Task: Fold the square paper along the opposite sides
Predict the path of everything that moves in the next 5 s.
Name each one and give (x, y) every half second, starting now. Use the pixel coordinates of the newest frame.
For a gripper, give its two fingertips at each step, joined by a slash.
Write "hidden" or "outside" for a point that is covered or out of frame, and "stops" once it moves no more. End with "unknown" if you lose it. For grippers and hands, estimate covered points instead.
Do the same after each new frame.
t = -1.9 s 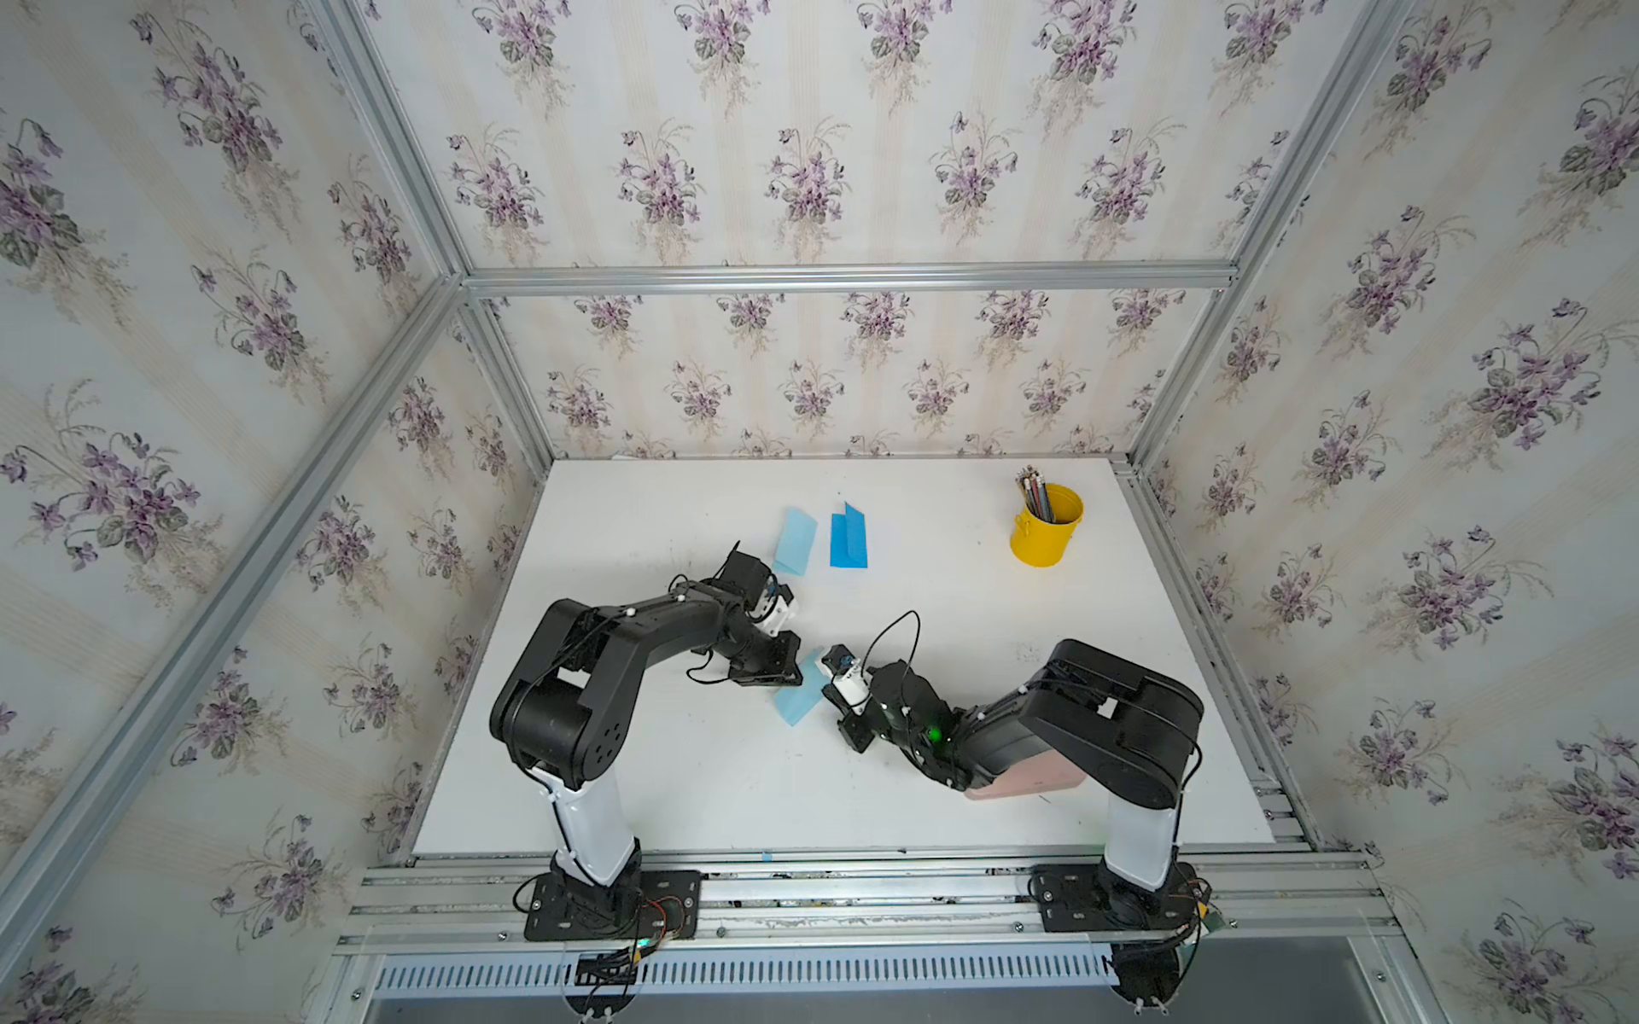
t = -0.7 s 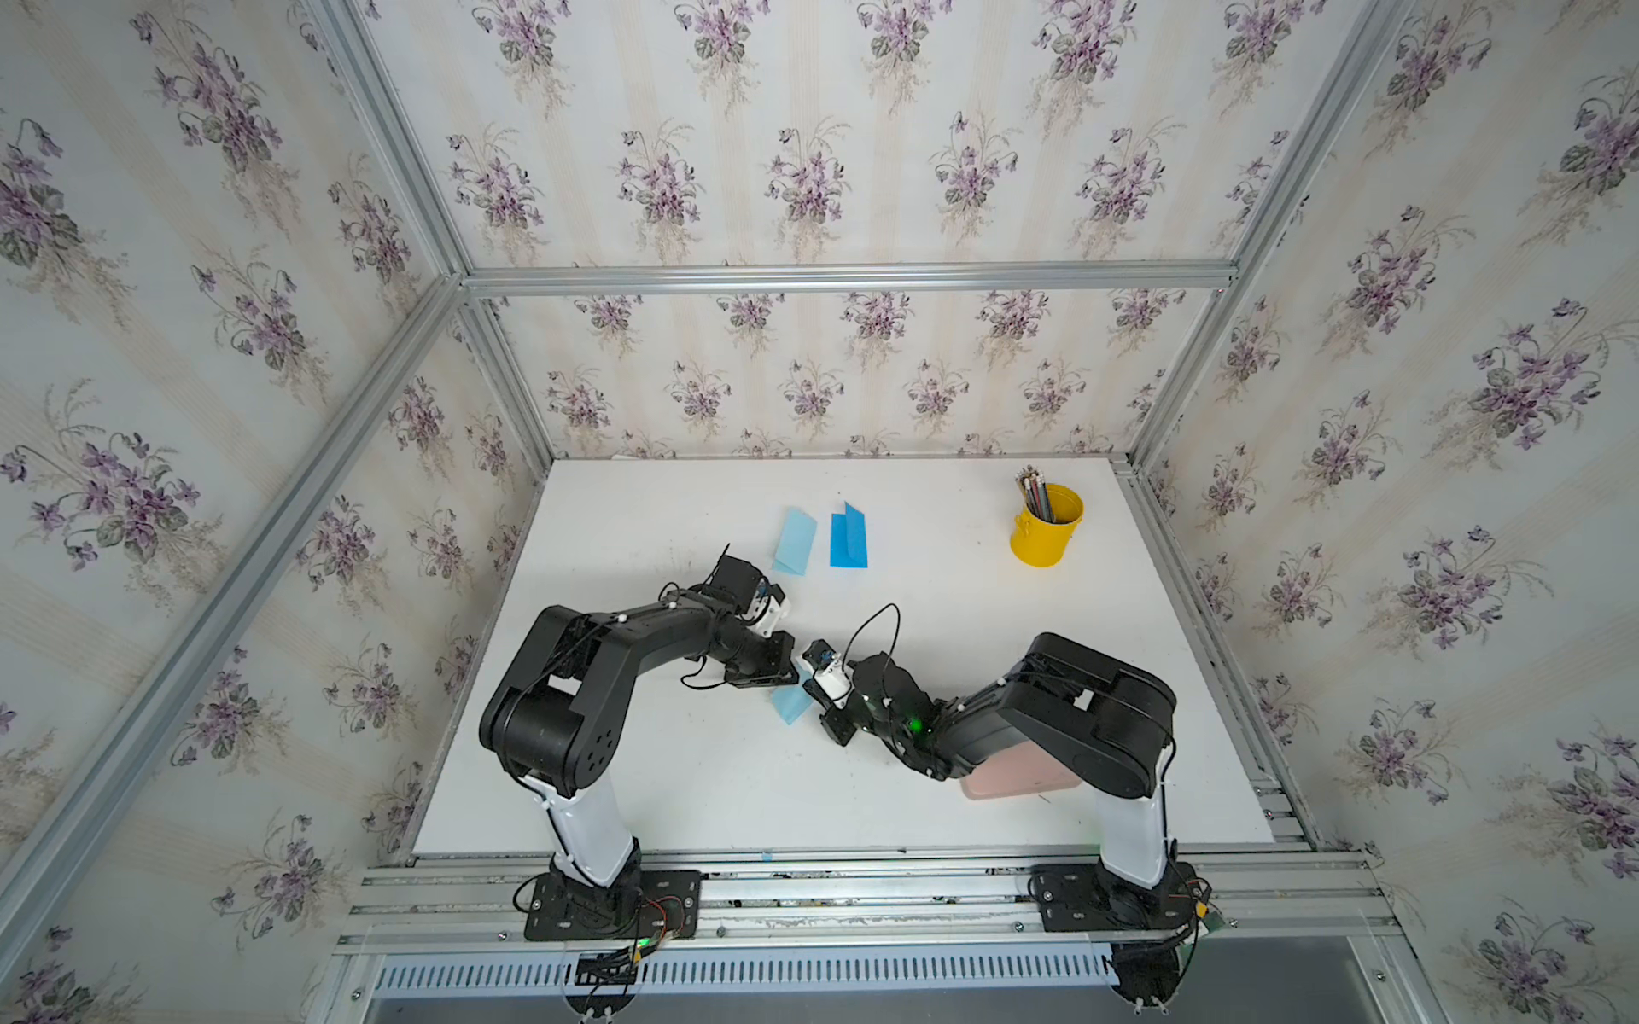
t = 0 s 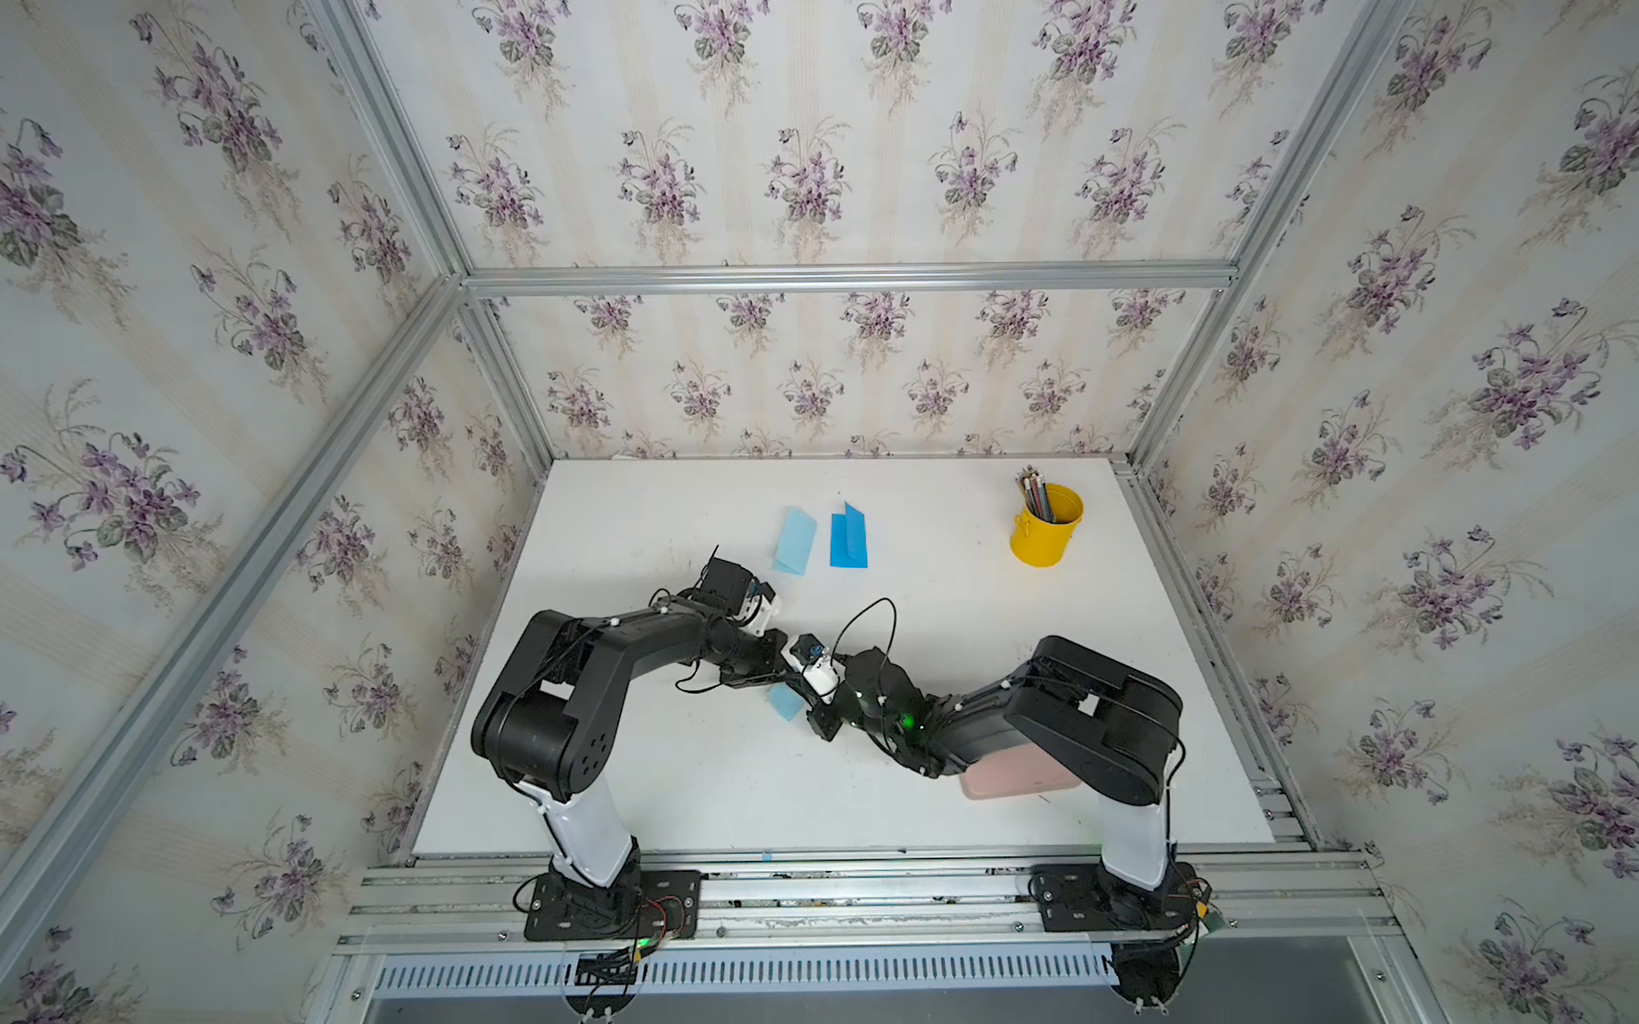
robot's right gripper: (787, 680)/(788, 679) (790, 695)/(791, 694) (790, 712)/(790, 711) (799, 675)/(799, 674) (809, 654)/(810, 653) (799, 659)/(800, 658) (817, 647)/(818, 647) (814, 634)/(815, 633) (780, 661)/(781, 660) (798, 681)/(798, 681) (824, 688)/(824, 687)

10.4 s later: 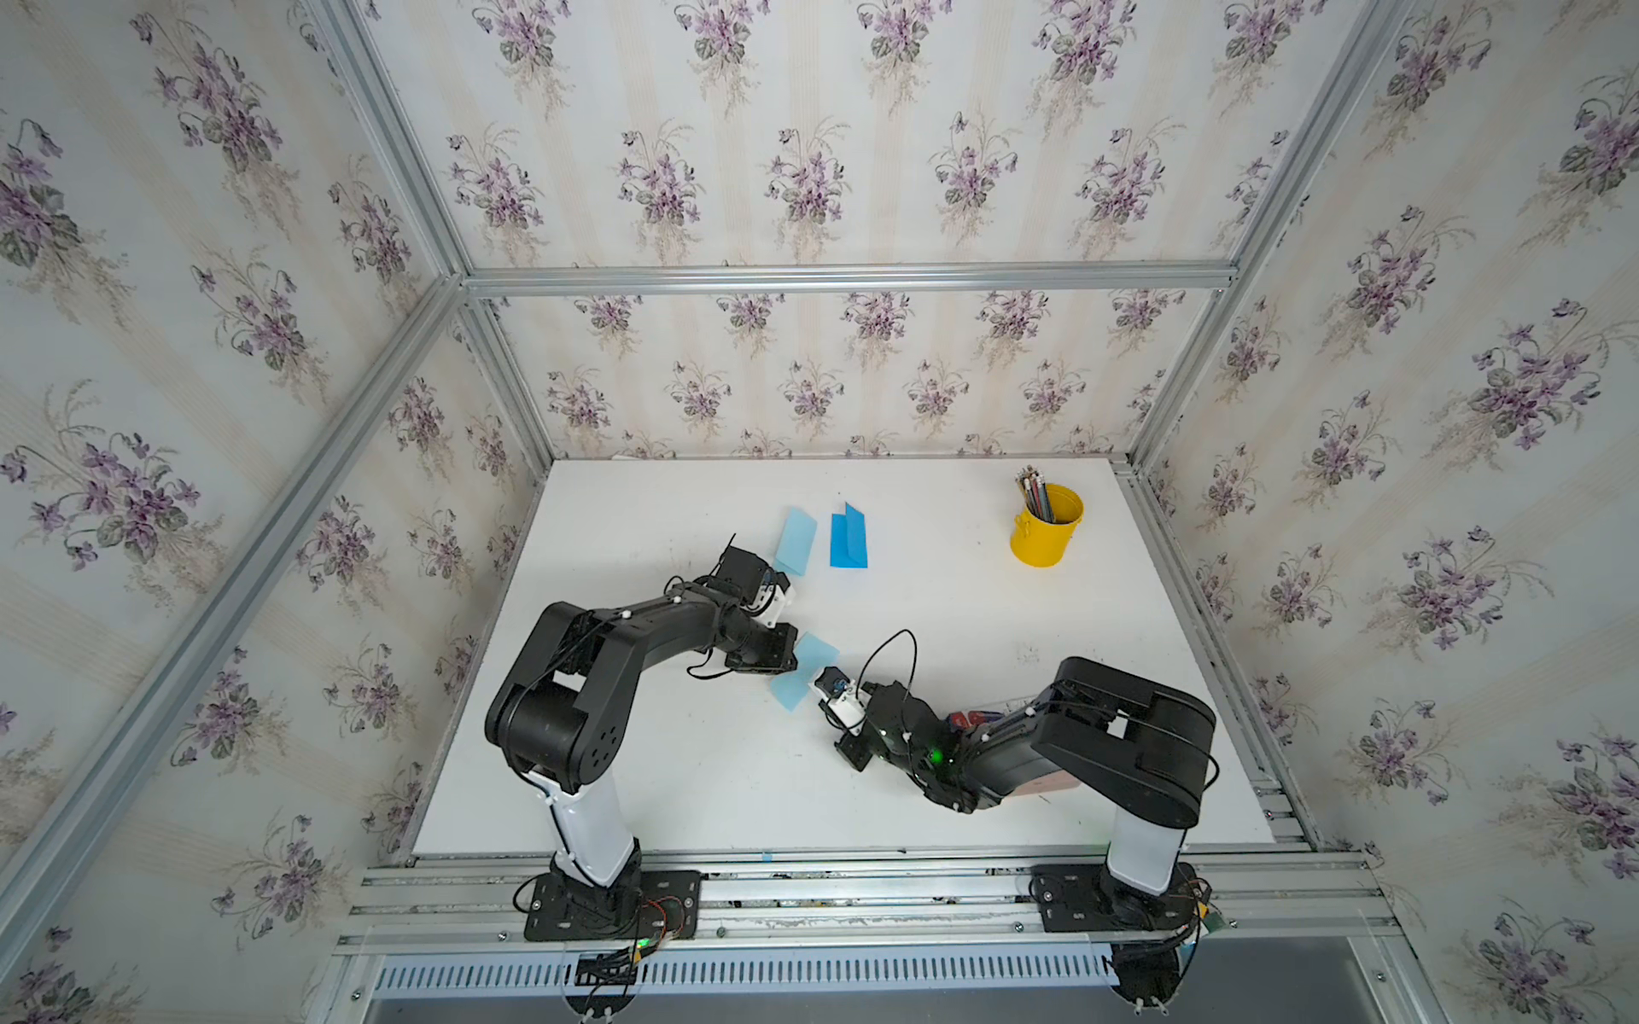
robot's right gripper: (822, 705)/(823, 704) (791, 694)/(792, 693) (793, 706)/(794, 705) (789, 724)/(789, 723) (817, 648)/(817, 647) (820, 656)/(821, 656) (838, 650)/(839, 649) (837, 641)/(838, 640) (807, 668)/(808, 667) (828, 662)/(828, 662) (835, 650)/(836, 649)

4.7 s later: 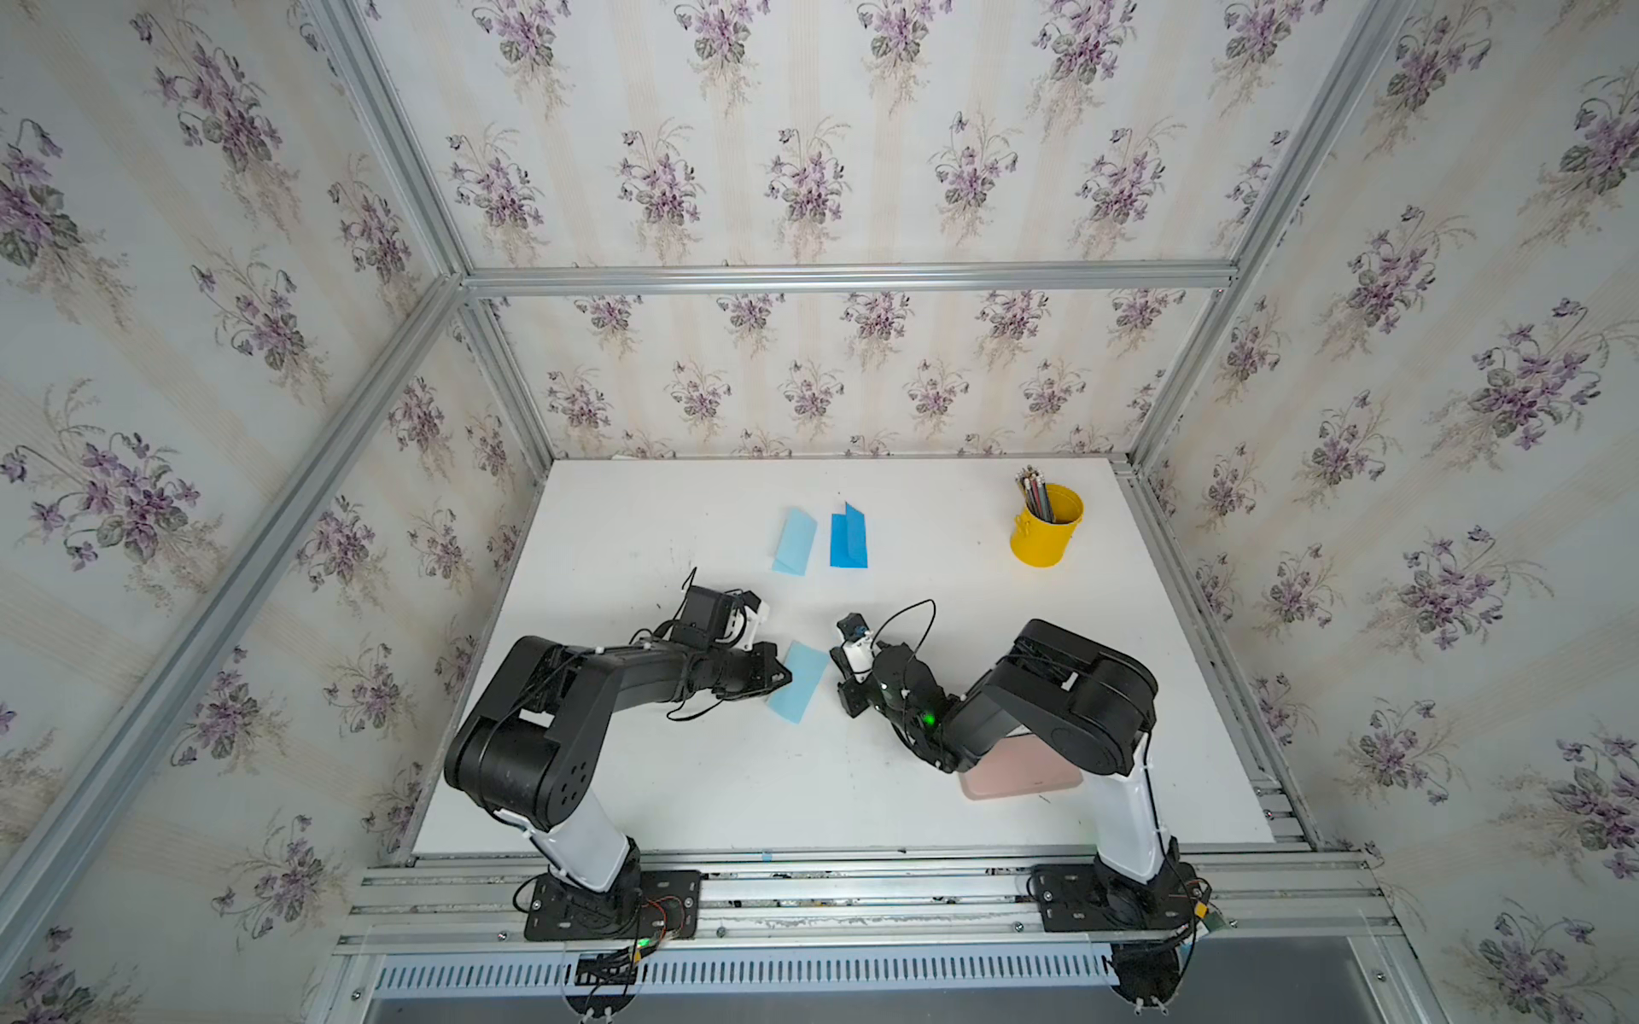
robot's right gripper: (835, 653)/(835, 653) (808, 664)/(809, 664) (799, 682)/(799, 681) (793, 694)/(794, 693) (782, 711)/(783, 709) (778, 723)/(778, 722) (823, 656)/(824, 655) (825, 645)/(826, 645) (805, 645)/(806, 644) (840, 636)/(841, 636) (794, 654)/(794, 653)

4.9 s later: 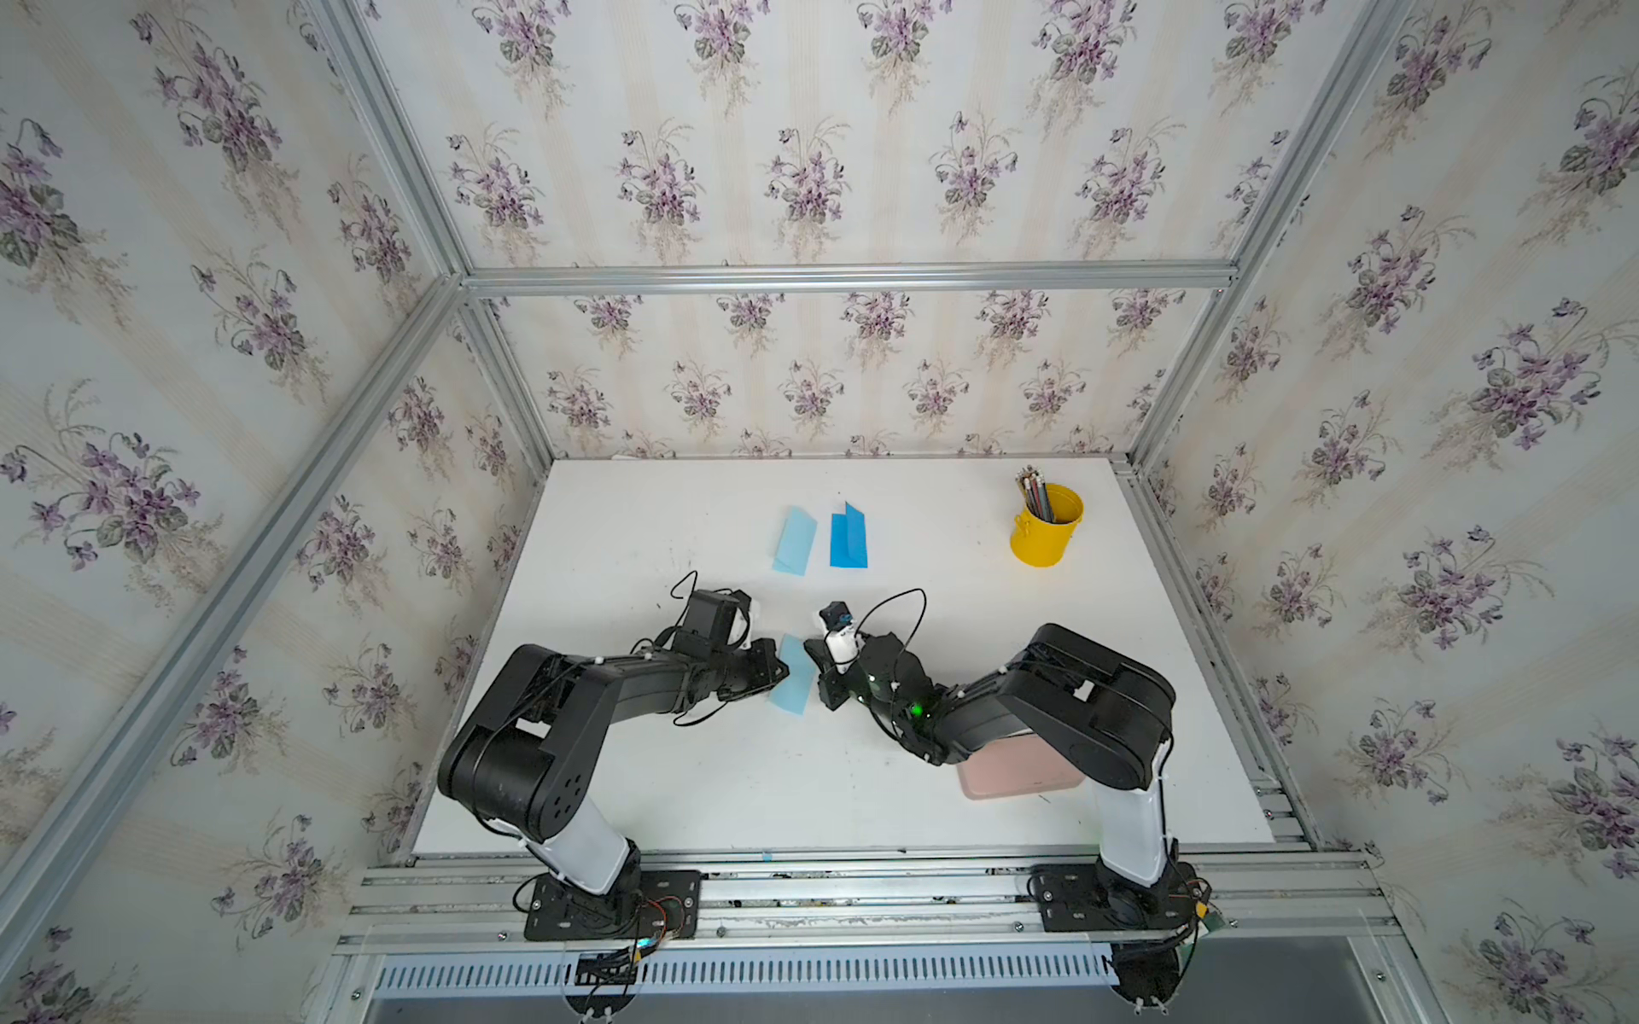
light blue folded paper: (794, 676) (794, 676) (790, 672) (789, 671) (786, 671) (784, 671) (803, 656) (827, 637) (845, 617) stops
robot's left gripper: (783, 680)/(784, 680) (783, 676)/(784, 676) (778, 677)/(779, 676) (777, 677)/(777, 677) (776, 676)/(777, 676) (774, 675)/(775, 674) (767, 658)/(768, 658) (821, 637)/(822, 637) (838, 617)/(839, 616) (834, 621)/(846, 610) (811, 613)/(843, 596)
robot's right gripper: (807, 645)/(808, 644) (795, 671)/(795, 671) (816, 679)/(817, 678) (783, 691)/(783, 690) (803, 702)/(803, 702) (802, 713)/(803, 712) (851, 666)/(851, 665) (878, 644)/(879, 644) (887, 647)/(888, 647) (888, 645)/(889, 644) (882, 633)/(888, 629)

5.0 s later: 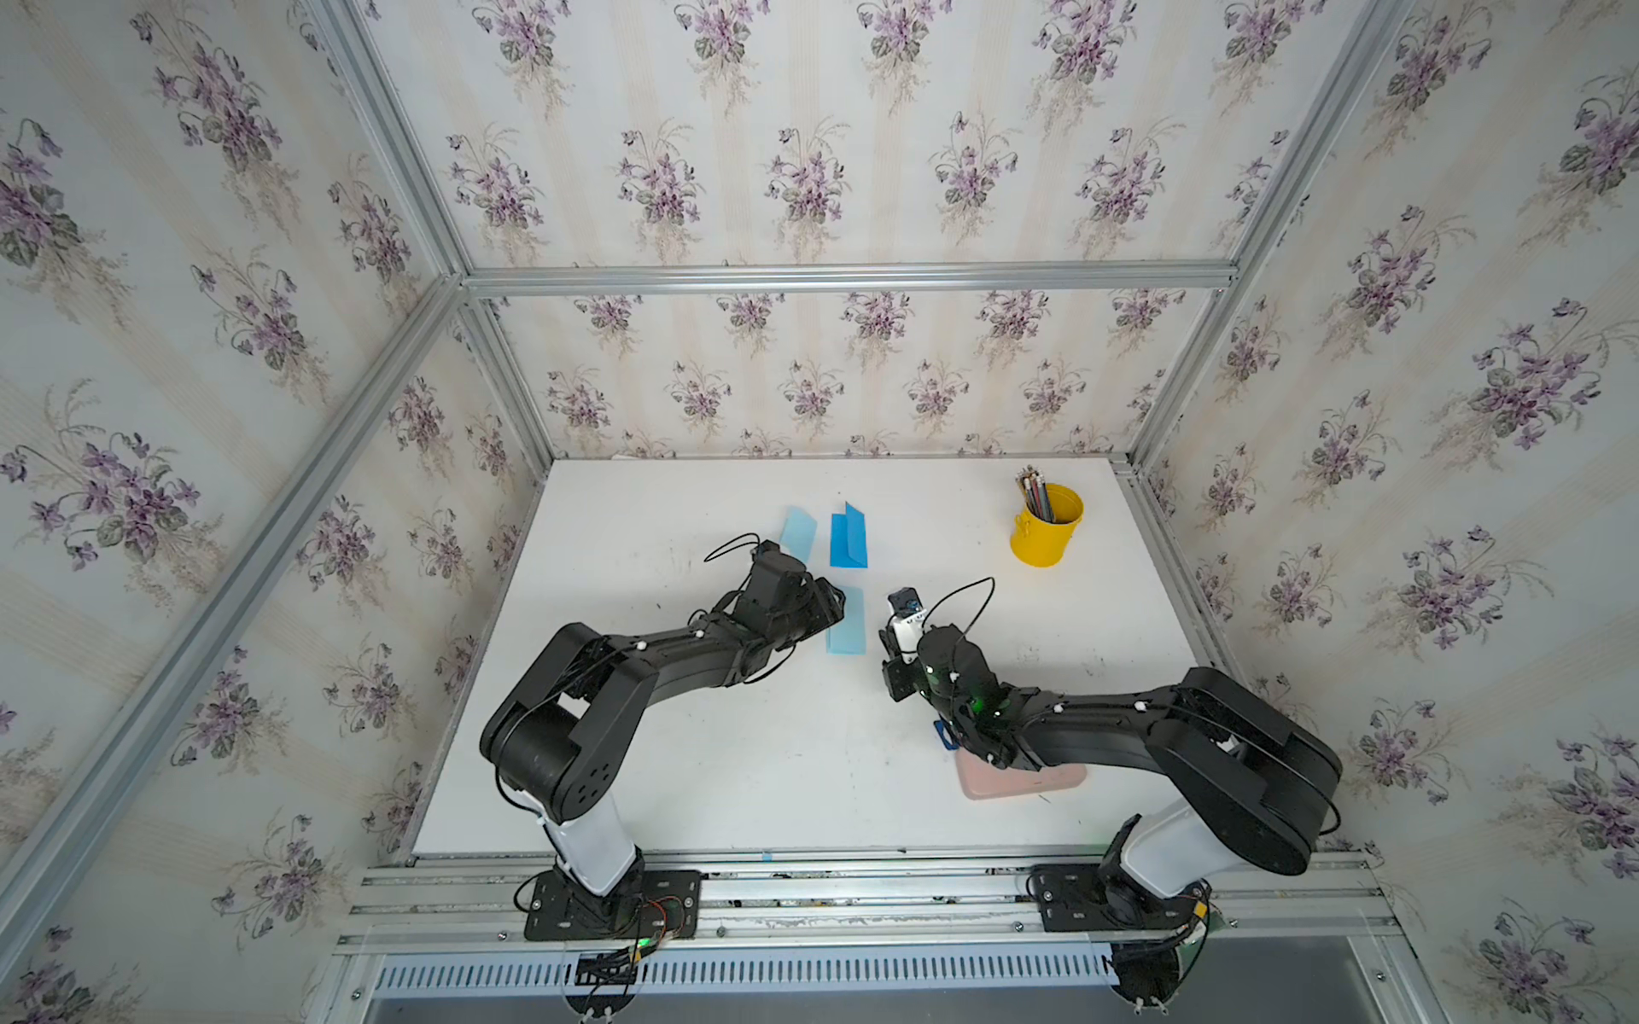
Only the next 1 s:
robot's left gripper: (811, 613)/(843, 596) (690, 548)/(757, 561) (638, 587)/(698, 598)
robot's right gripper: (882, 633)/(888, 629) (958, 579)/(1025, 566) (1069, 580)/(1135, 594)

